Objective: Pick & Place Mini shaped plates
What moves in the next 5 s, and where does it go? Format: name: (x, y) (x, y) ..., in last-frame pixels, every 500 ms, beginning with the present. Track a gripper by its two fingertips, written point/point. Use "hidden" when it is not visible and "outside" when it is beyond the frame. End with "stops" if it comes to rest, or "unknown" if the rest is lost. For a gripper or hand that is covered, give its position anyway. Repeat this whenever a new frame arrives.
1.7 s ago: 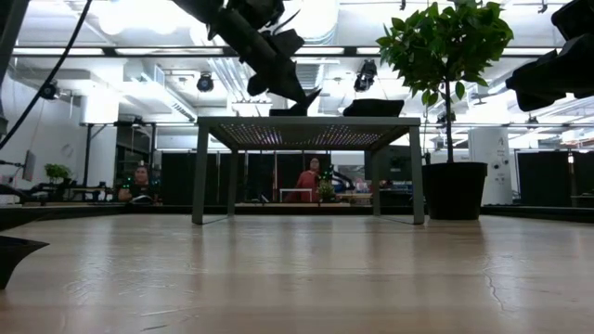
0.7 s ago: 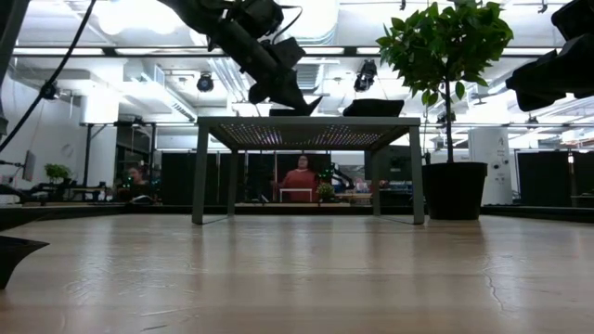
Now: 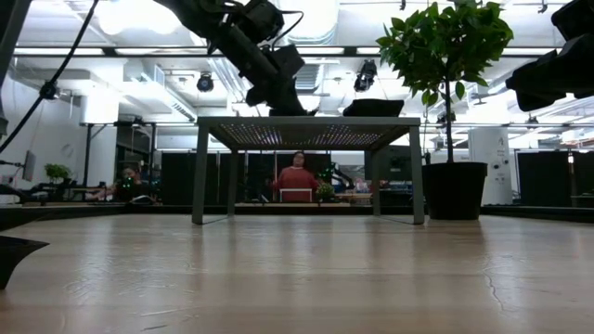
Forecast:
robot's left gripper: (301, 110)/(302, 109) (299, 113)/(301, 111) (281, 89)/(283, 87) (233, 52)/(234, 46) (123, 21)/(118, 9) outside outside outside outside outside outside

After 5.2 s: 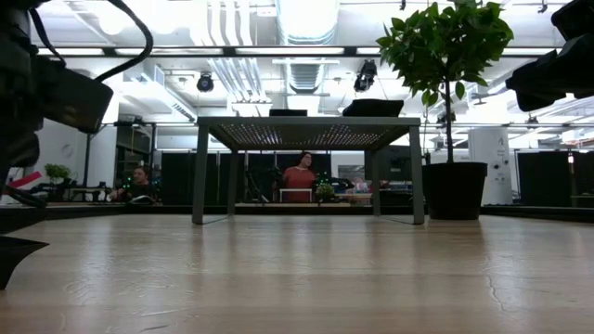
black teardrop-shaped mini plate: (7, 222) (91, 157) (229, 68) (272, 61) (288, 80) (297, 97) (304, 112) (301, 113) (301, 113) hidden hidden
robot's left gripper: outside (63, 148)/(63, 148) (246, 23)/(246, 23) (276, 47)/(276, 47) (288, 66)/(288, 66) (299, 98)/(299, 98) (302, 107)/(302, 107) (298, 106)/(298, 106) (297, 108)/(297, 108) (297, 103)/(301, 103) (275, 115)/(277, 116)

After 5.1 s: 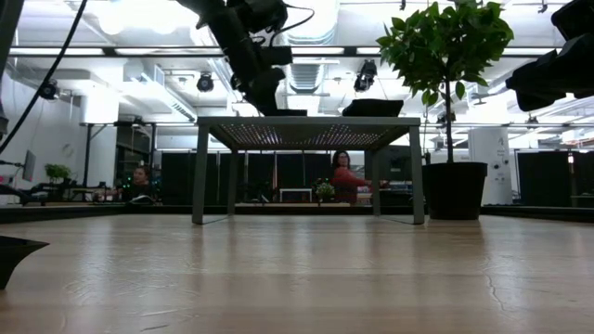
robot's left gripper: (273, 115)/(276, 116) (272, 92)/(273, 92) (244, 36)/(242, 31) (93, 1)/outside outside outside outside outside outside outside outside

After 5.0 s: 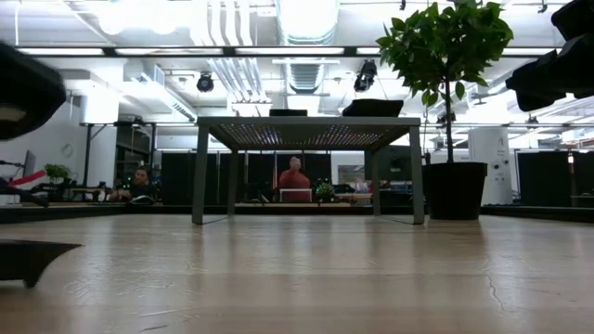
black square mini plate: (19, 261) (118, 189) (217, 117) (282, 81) (292, 95) (288, 99) (287, 104) (286, 109) stops
robot's left gripper: outside (200, 22)/(200, 22) (263, 17)/(263, 17) (284, 68)/(284, 68) (289, 87)/(289, 87) (289, 88)/(289, 88) (286, 97)/(286, 97) (292, 89)/(293, 95) (298, 58)/(300, 63) (272, 7)/outside outside

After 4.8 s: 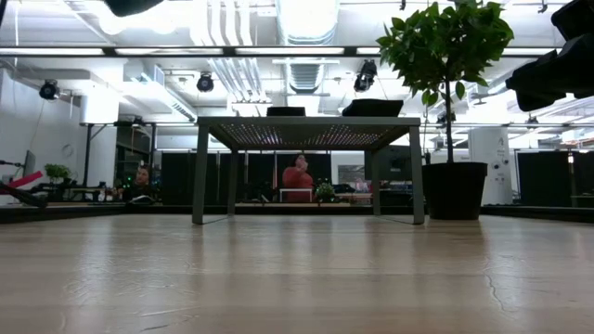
black square mini plate: hidden hidden hidden hidden hidden (2, 91) (154, 63) (287, 38) (292, 104) (291, 100) (286, 95)
robot's left gripper: outside outside outside outside outside outside (161, 103)/(161, 103) (283, 26)/(283, 26) (287, 95)/(287, 95) (286, 93)/(286, 93) (285, 85)/(285, 85)

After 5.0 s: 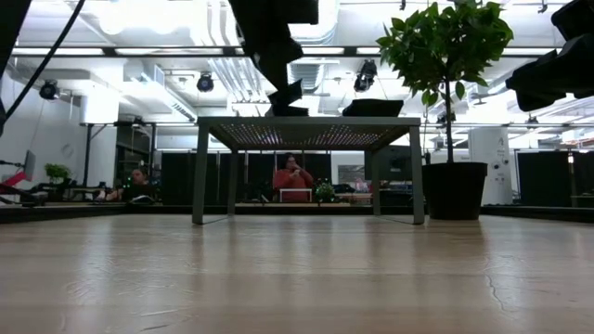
black square mini plate: (286, 95) (285, 96) (284, 98) (286, 108) stops
robot's left gripper: (285, 85)/(285, 85) (285, 91)/(285, 91) (284, 90)/(284, 90) (282, 86)/(287, 88) (296, 66)/(300, 65) (331, 26)/(331, 26) outside (177, 58)/(177, 58) (153, 44)/(152, 44) (152, 53)/(152, 53) (152, 53)/(152, 53)

